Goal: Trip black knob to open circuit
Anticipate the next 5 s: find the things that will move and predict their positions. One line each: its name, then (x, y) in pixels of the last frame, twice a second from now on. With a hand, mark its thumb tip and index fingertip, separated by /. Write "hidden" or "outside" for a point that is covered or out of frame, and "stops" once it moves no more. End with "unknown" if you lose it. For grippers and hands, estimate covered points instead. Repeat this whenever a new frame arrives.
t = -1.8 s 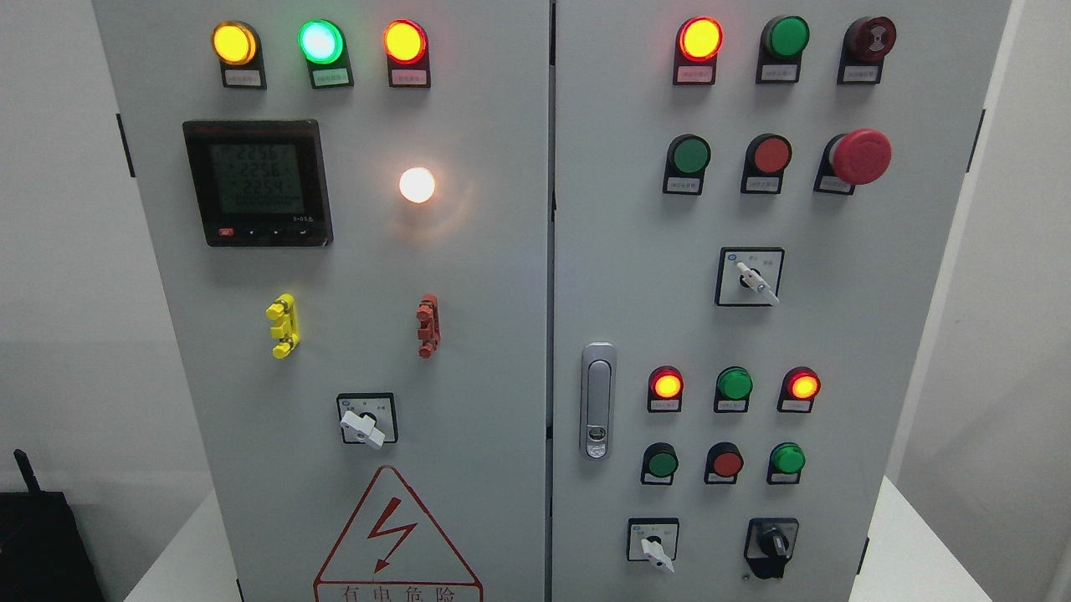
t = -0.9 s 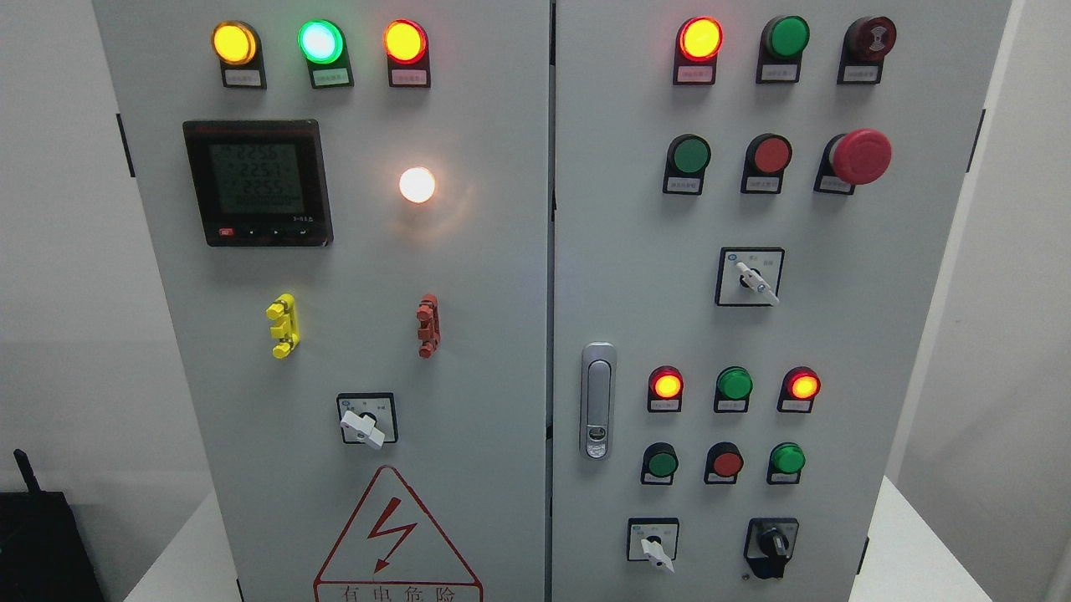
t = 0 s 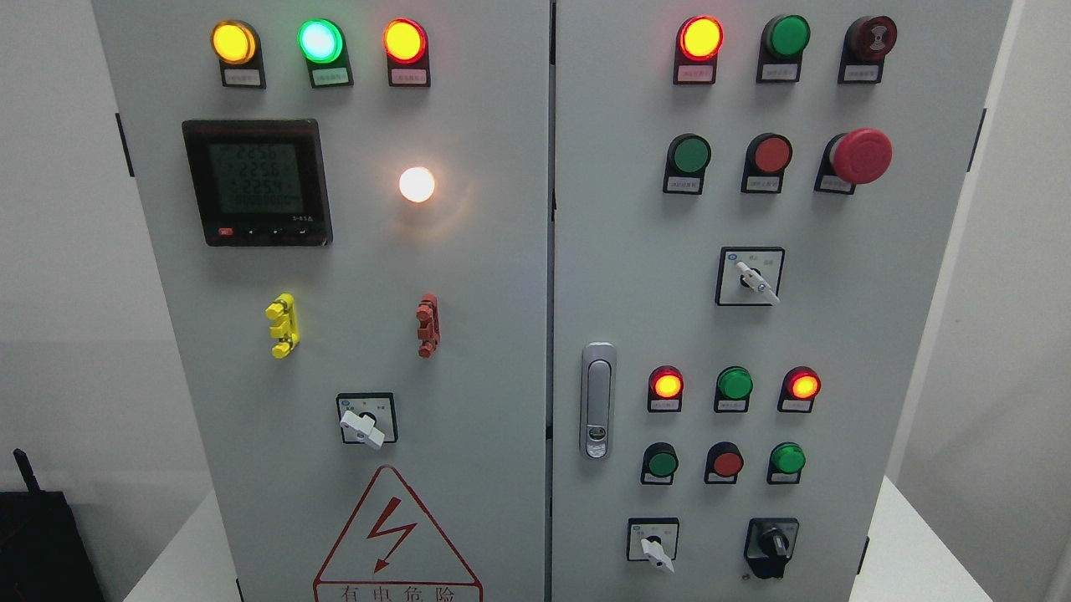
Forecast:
right robot hand: outside (793, 600)/(803, 597) (793, 600)/(803, 577) (788, 600)/(798, 565) (781, 600)/(790, 567) (774, 600)/(784, 569) (771, 600)/(781, 569) (768, 600)/(779, 569) stops

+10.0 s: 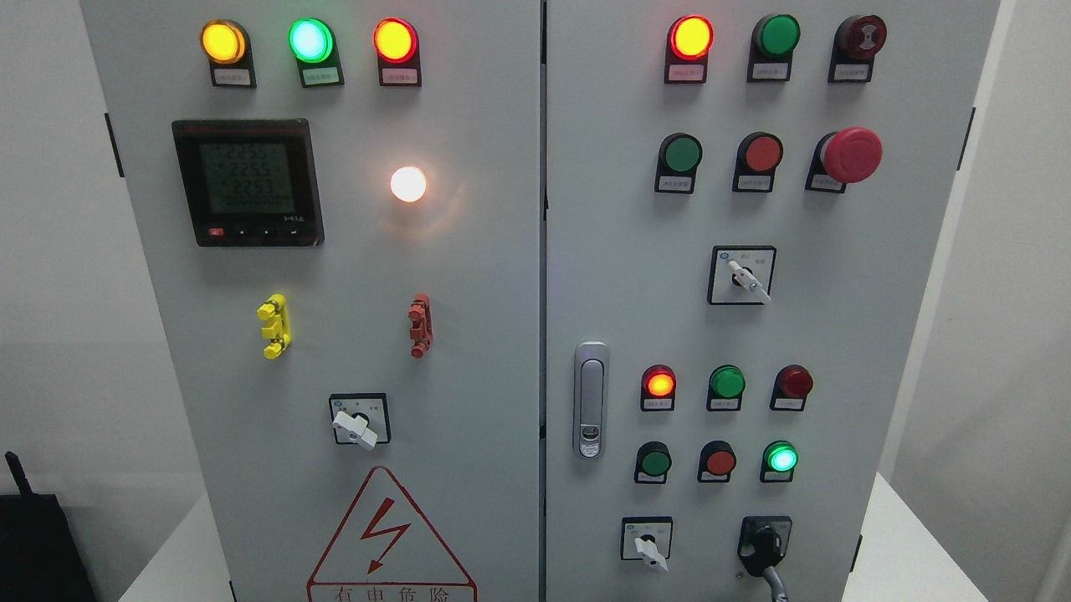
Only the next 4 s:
right robot hand: (753, 600)/(768, 569) (758, 600)/(771, 569) (766, 600)/(778, 569) (771, 600)/(782, 565) (780, 600)/(787, 565) (794, 600)/(802, 571) (807, 600)/(815, 584) outside outside

